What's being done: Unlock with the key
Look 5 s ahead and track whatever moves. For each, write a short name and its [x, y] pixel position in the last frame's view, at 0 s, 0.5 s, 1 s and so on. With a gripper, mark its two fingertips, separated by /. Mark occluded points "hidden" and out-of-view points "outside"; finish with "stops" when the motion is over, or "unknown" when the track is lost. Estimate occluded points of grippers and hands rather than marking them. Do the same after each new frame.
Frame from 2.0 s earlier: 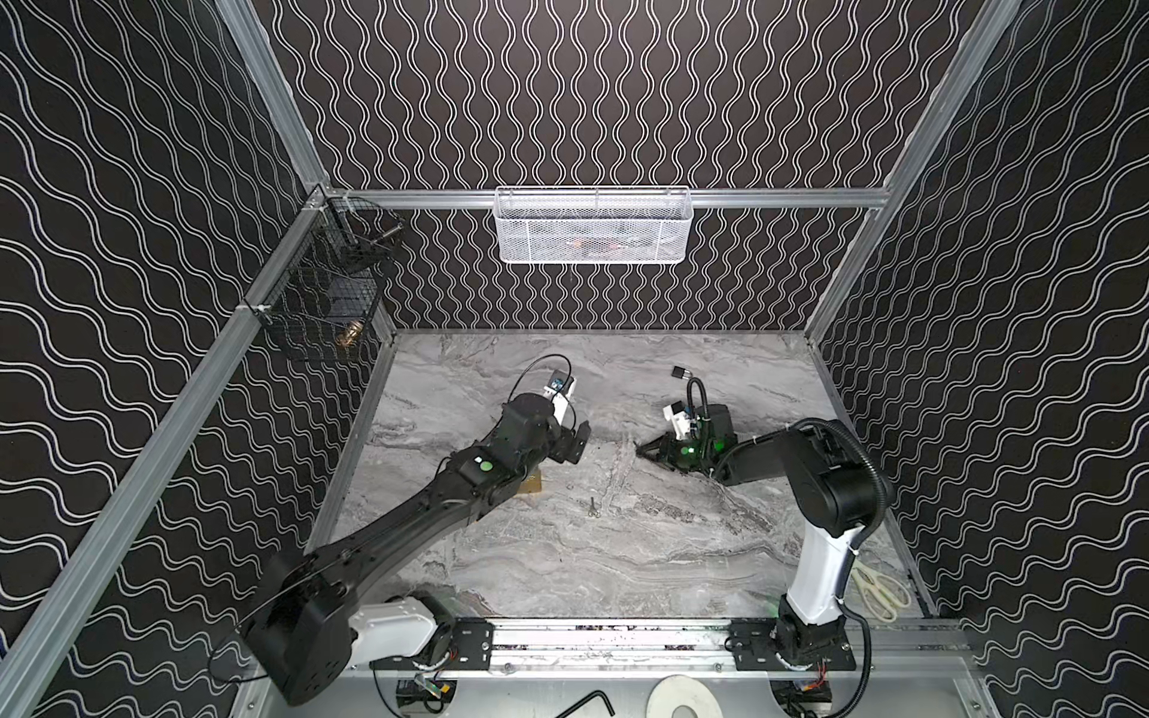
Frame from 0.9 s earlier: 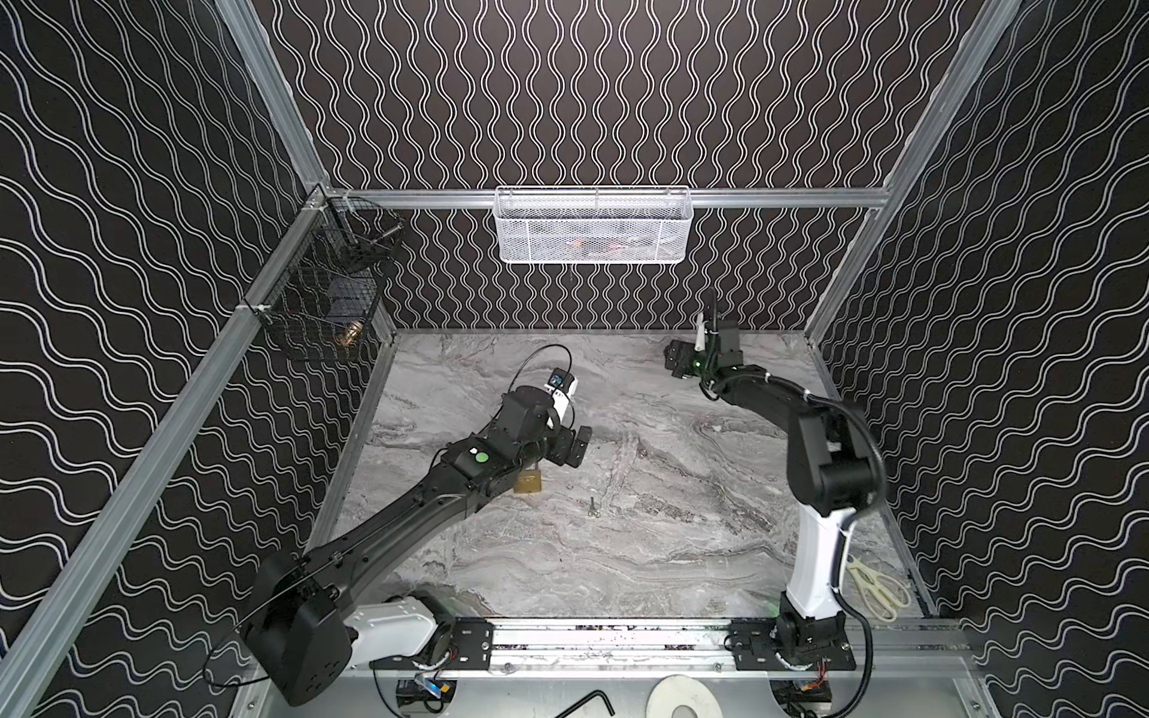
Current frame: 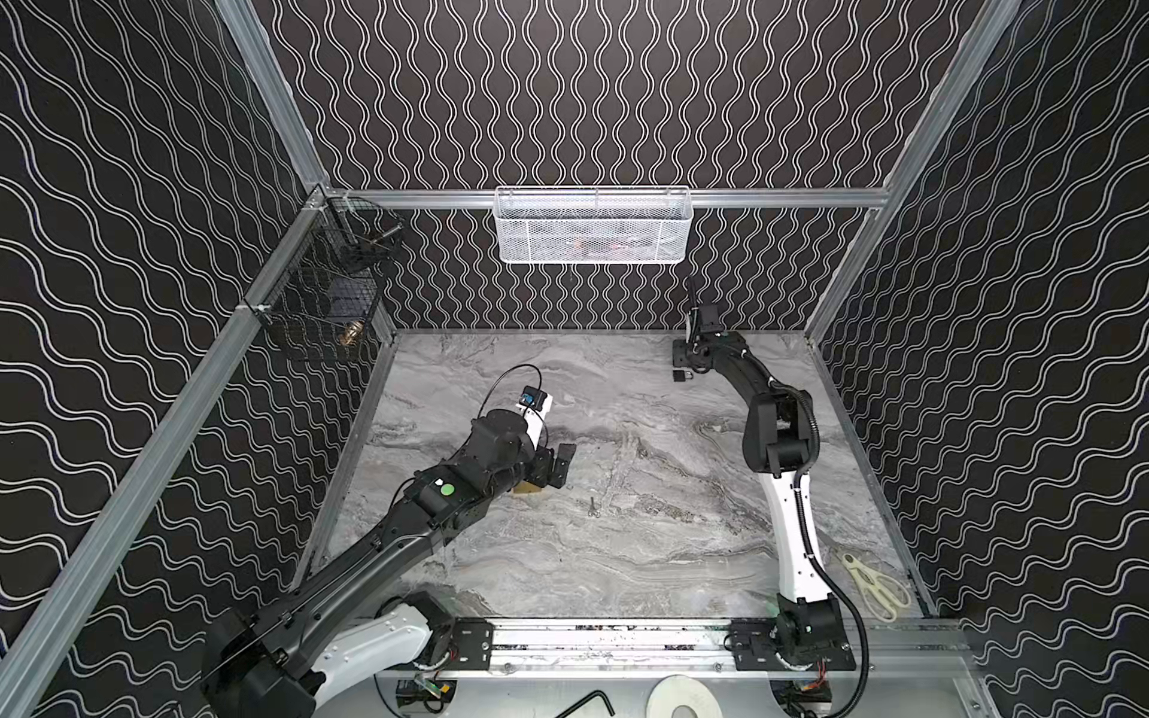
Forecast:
small black padlock: [680, 375] [684, 381] [682, 415] [679, 449] hidden hidden [679, 463] stops
robot's left gripper: [529, 431]/[574, 447] [526, 432]/[571, 448] [550, 436]/[591, 451] [565, 434]/[605, 450] stops
robot's right gripper: [676, 355]/[697, 354] [677, 372]/[688, 371] [669, 423]/[680, 423] [666, 432]/[683, 432] [670, 464]/[687, 467] [668, 467]/[686, 470] [673, 449]/[691, 453] [673, 449]/[694, 452] [664, 450]/[681, 453] [665, 455]/[682, 458] [664, 458]/[675, 460]

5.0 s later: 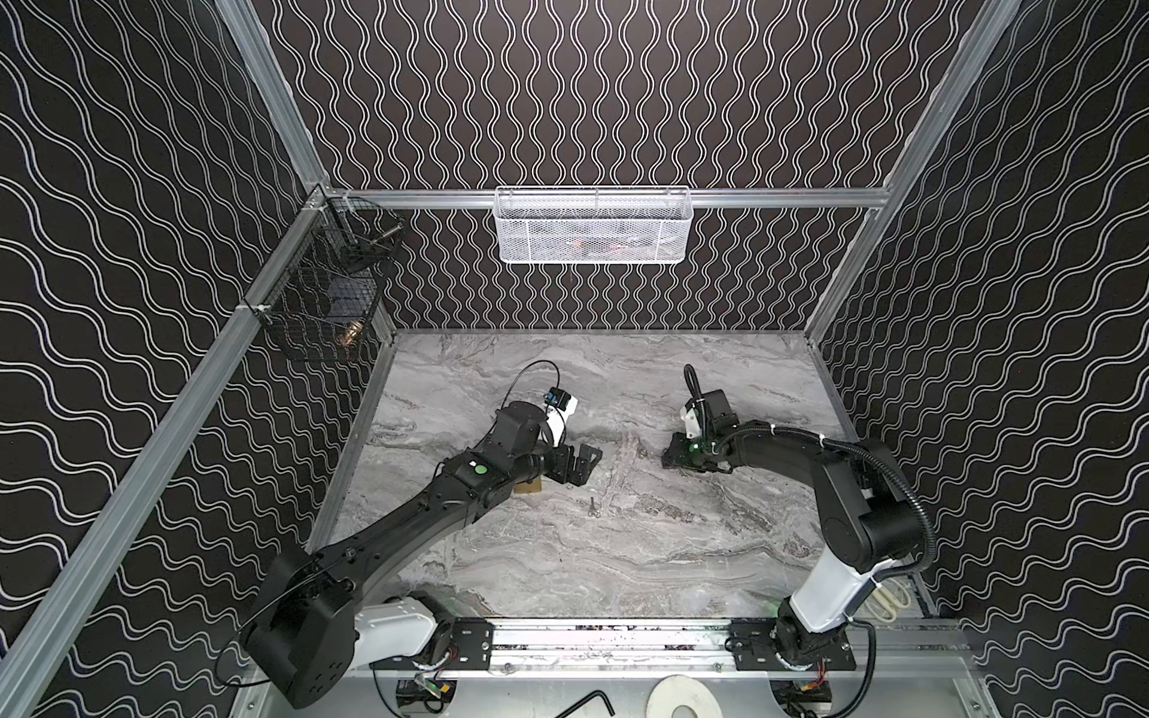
small black padlock: [670, 461] [659, 461] [640, 462] [634, 463] [632, 463] stops
robot's left gripper: [563, 439]/[600, 454] [564, 445]/[601, 460] [566, 450]/[603, 463] [576, 467]/[603, 471] [607, 465]/[607, 465] stops
robot's right gripper: [664, 458]/[675, 460] [661, 457]/[665, 457] [645, 460]/[645, 460] [641, 466]/[647, 465] [645, 464]/[648, 465] [641, 464]/[644, 465] [635, 462]/[638, 462] [640, 463]/[642, 464] [635, 461]/[637, 461] stops

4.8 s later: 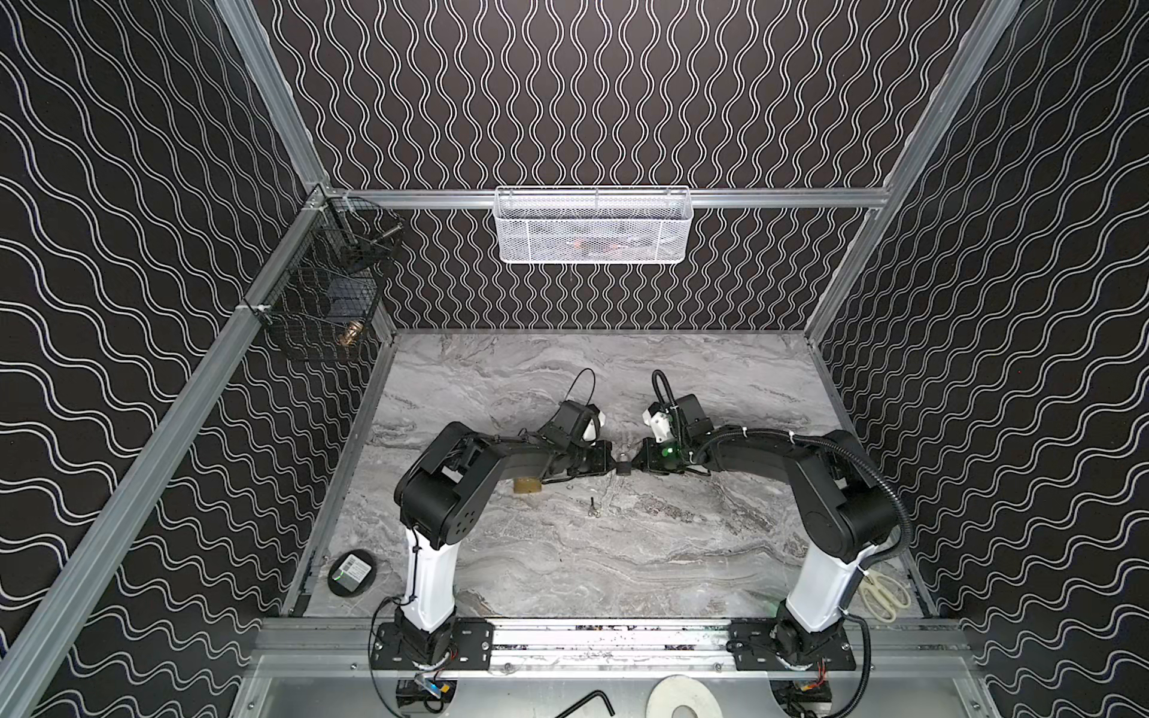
small black padlock: [623, 465] [632, 474] [639, 479] [638, 481] [636, 485] [629, 487] stops
robot's left gripper: [617, 466]/[617, 466] [616, 466]/[617, 466] [603, 469]/[603, 469] [635, 483]/[635, 483] [627, 494]/[627, 494] [625, 499]/[625, 499] [607, 480]/[607, 480] [583, 458]/[595, 460] [562, 455]/[574, 457] [568, 454]/[579, 456] [573, 453]/[584, 455]
robot's right gripper: [630, 463]/[632, 463] [610, 456]/[612, 456] [622, 458]/[626, 459] [647, 473]/[649, 473] [640, 477]/[642, 477] [635, 483]/[637, 483] [639, 479]/[643, 480] [626, 440]/[637, 440] [620, 442]/[627, 441] [624, 447]/[624, 447] [632, 453]/[641, 451]

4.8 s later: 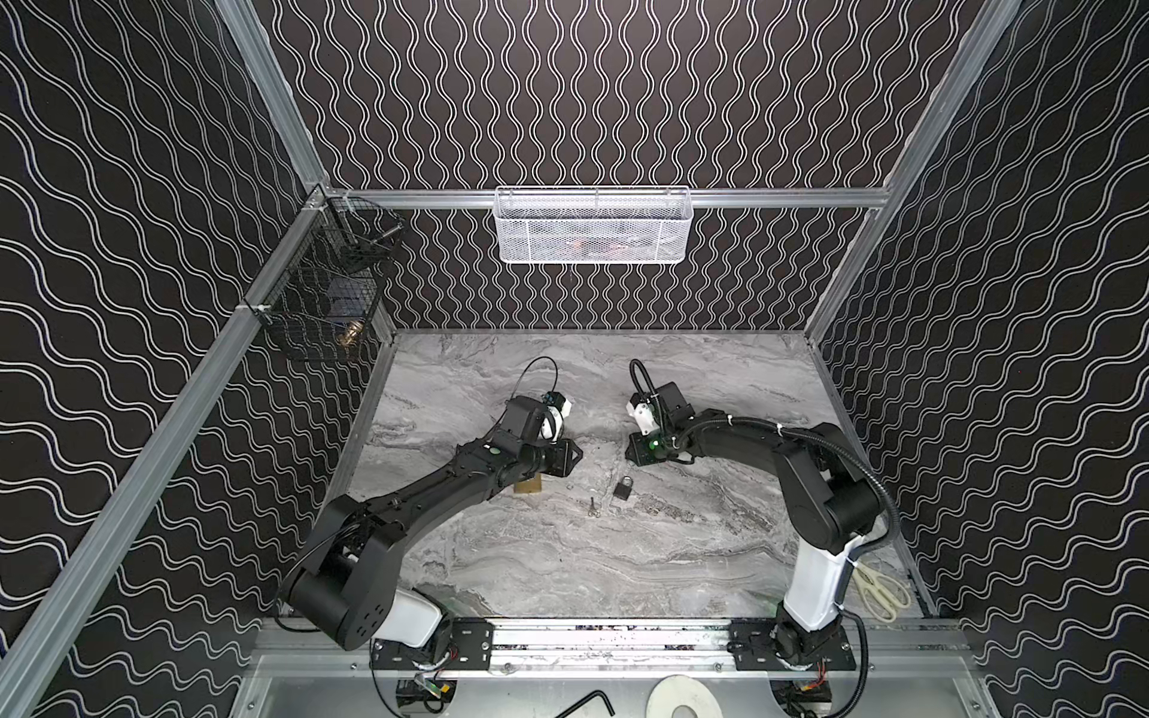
small silver key: [627, 460] [627, 467] [618, 453] [622, 463] [633, 472] [648, 474] [636, 445] [635, 441] [634, 437] stops
robot's left gripper: [570, 452]/[582, 454] [576, 453]/[588, 455] [577, 453]/[588, 455] [577, 449]/[587, 451] [581, 447]/[591, 448] [591, 449]/[602, 452] [611, 456]/[618, 468] [625, 430]/[633, 444] stops
robot's right gripper: [625, 454]/[632, 453] [628, 464]/[643, 468] [616, 449]/[634, 458] [623, 458]/[637, 462] [639, 468]/[639, 468] [652, 458]/[652, 458] [633, 431]/[633, 430] [632, 433]/[632, 433] [631, 427]/[631, 427] stops

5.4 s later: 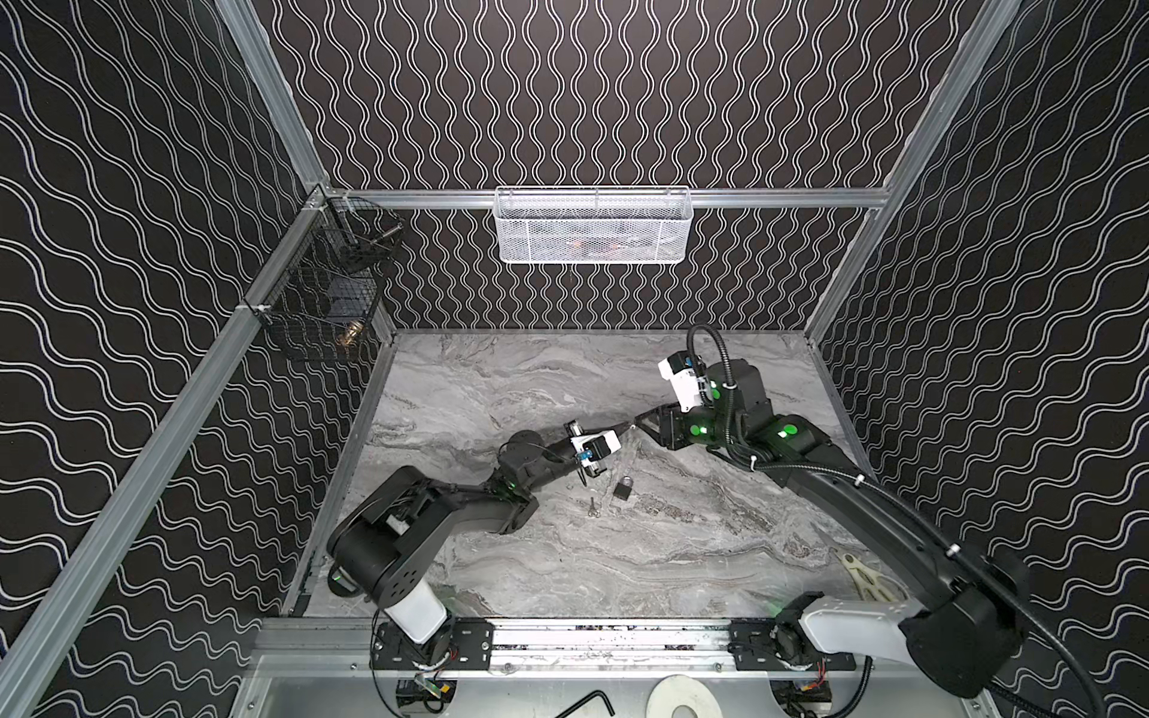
small silver key: [636, 427] [643, 428] [645, 427] [651, 423] [658, 422] [662, 421] [665, 420] [671, 420] [705, 421] [711, 468] [705, 482]
robot's left gripper: [628, 426]/[628, 426] [631, 411]/[631, 411] [633, 413]/[632, 413] [645, 409]/[645, 409] [657, 404]/[657, 404] [658, 403]/[658, 403] [659, 401]/[658, 401] [667, 396]/[652, 402] [627, 378]/[629, 425] [607, 433]/[638, 442] [610, 474]/[634, 477]
robot's right gripper: [636, 420]/[647, 416] [680, 416]/[695, 413] [659, 426]/[669, 417] [659, 435]/[664, 424] [659, 434]/[663, 427] [661, 433]/[663, 429] [663, 433]/[664, 431] [663, 433]/[664, 432] [703, 419]/[704, 419] [710, 481]/[711, 481] [699, 493]/[700, 493]

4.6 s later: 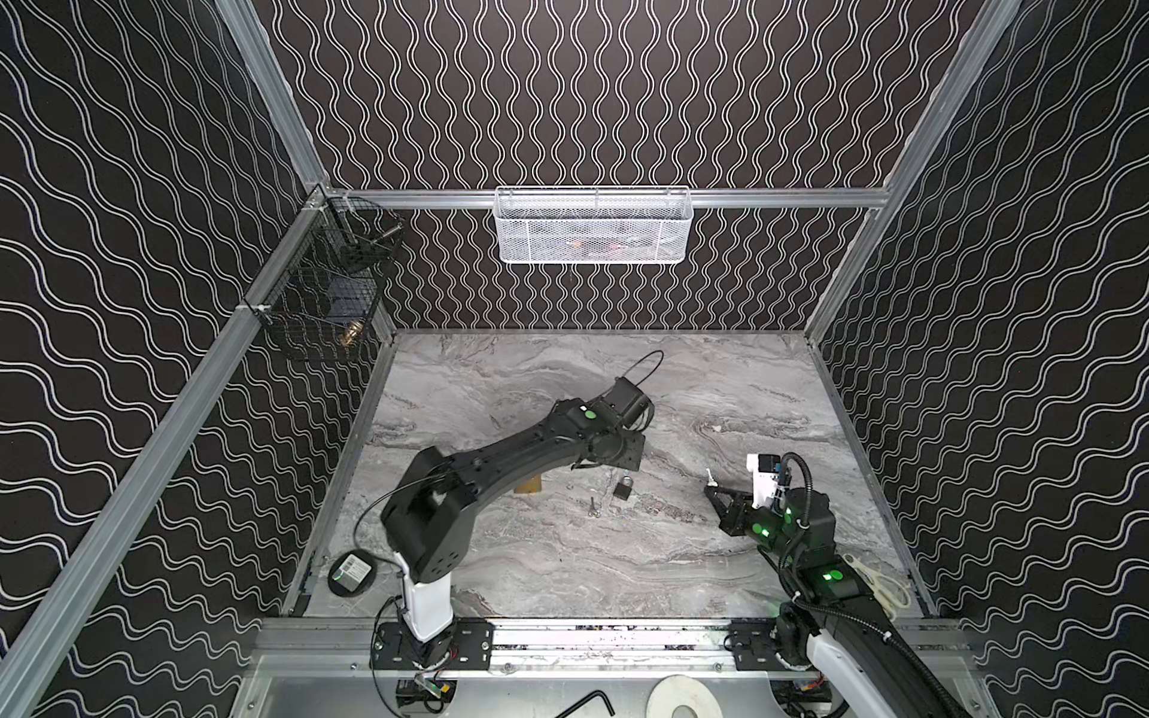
small black padlock: [623, 488] [623, 488] [623, 488] [620, 488] [619, 474] [618, 457] [620, 447] stops
small silver key: [711, 479] [703, 482] [702, 483] [701, 483] [684, 485] [664, 487] [645, 482] [634, 474] stops
robot's left gripper: [612, 449]/[637, 454] [613, 477]/[636, 481] [614, 487]/[633, 492] [614, 489]/[631, 493] [616, 465]/[628, 464] [612, 451]/[622, 446] stops
robot's right gripper: [706, 488]/[707, 488] [699, 493]/[699, 493] [698, 493]/[699, 493] [697, 494]/[698, 494] [693, 494]/[694, 494] [663, 503]/[664, 503] [646, 492]/[647, 492] [632, 480]/[633, 480] stops

